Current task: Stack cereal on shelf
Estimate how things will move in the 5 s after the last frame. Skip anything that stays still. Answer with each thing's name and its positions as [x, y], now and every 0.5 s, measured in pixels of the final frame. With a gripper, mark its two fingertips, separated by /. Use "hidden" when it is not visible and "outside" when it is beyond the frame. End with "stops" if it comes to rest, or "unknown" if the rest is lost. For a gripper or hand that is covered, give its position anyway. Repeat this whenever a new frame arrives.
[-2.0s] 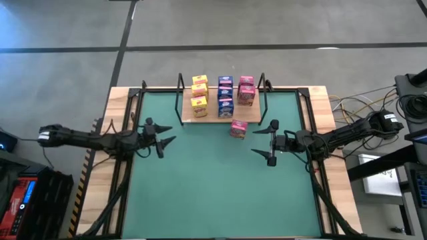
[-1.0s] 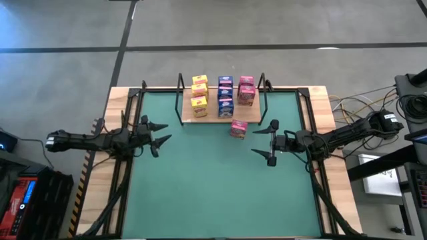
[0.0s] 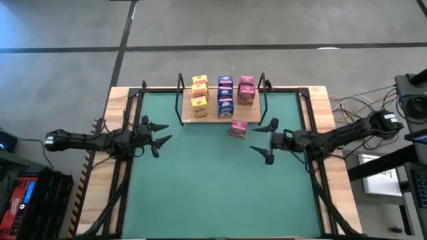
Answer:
robot's right gripper: [250, 146]/[252, 131] [246, 138]/[251, 124] [238, 133]/[245, 119] [237, 133]/[244, 119] [236, 129]/[243, 116] [234, 134]/[238, 121] [233, 133]/[236, 122] [237, 132]/[239, 125] [240, 129]/[241, 123] [243, 125]/[242, 119] [244, 119]/[244, 112]

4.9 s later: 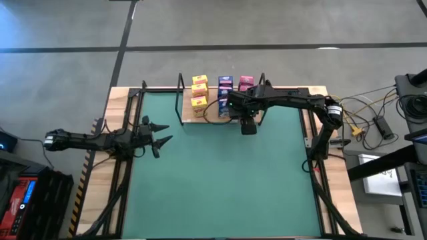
robot's right gripper: [243, 121]/[243, 114] [246, 115]/[246, 108] [244, 114]/[244, 107] [243, 113]/[244, 107] [243, 113]/[243, 107] [244, 114]/[243, 107] [244, 114]/[244, 105] [246, 113]/[247, 101] [249, 106]/[253, 94] [254, 99]/[261, 88] [257, 98]/[263, 86]

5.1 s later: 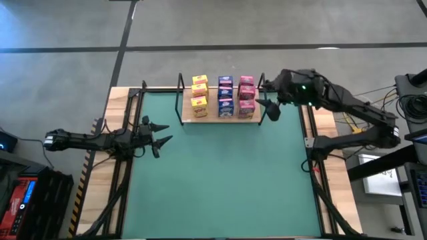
robot's right gripper: [255, 100]/[261, 87] [257, 110]/[261, 96] [268, 119]/[272, 106] [271, 124]/[274, 111] [267, 129]/[271, 117] stops

